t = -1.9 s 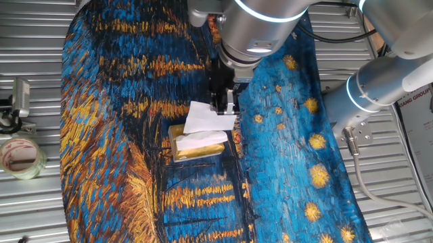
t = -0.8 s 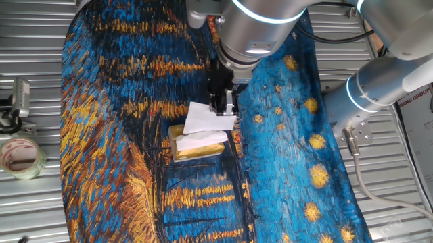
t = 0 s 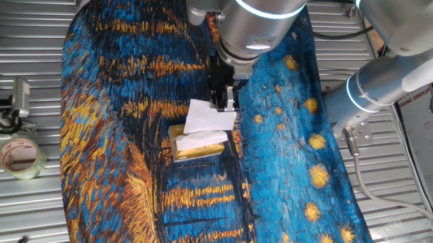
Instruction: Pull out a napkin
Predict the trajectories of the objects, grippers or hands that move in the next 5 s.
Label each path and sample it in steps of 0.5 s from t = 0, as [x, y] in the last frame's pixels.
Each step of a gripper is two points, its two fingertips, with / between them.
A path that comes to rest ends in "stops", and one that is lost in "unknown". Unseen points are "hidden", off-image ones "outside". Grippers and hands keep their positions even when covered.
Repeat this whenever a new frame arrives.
white paper napkin: [209, 117] [207, 113] [206, 109] [205, 104] [203, 101] [198, 99] [193, 99] [191, 99] stops
gripper: [215, 104]/[215, 104] [213, 99]/[213, 99] [213, 94]/[213, 94] [213, 90]/[213, 90] [210, 86]/[210, 86] [203, 85]/[203, 85] [199, 85]/[199, 85] stops

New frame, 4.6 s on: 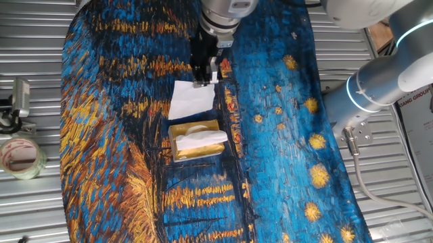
thin translucent napkin sheet: hidden hidden hidden hidden hidden hidden [196, 95] [196, 93] [198, 91] [199, 89] [200, 87]
gripper: [197, 85]/[197, 85] [197, 84]/[197, 84] [196, 85]/[196, 85] [197, 85]/[197, 85] [197, 85]/[197, 85] [197, 85]/[197, 85] [197, 85]/[197, 84] [198, 89]/[196, 81] [200, 91]/[194, 78] [201, 93]/[194, 76] [203, 96]/[192, 71]

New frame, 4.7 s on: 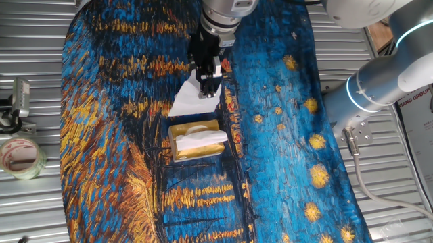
thin translucent napkin sheet: [200, 88] [200, 87] [201, 86] [198, 89] [195, 91] [194, 93] [194, 96] [188, 100] [180, 103] [167, 108] [160, 111]

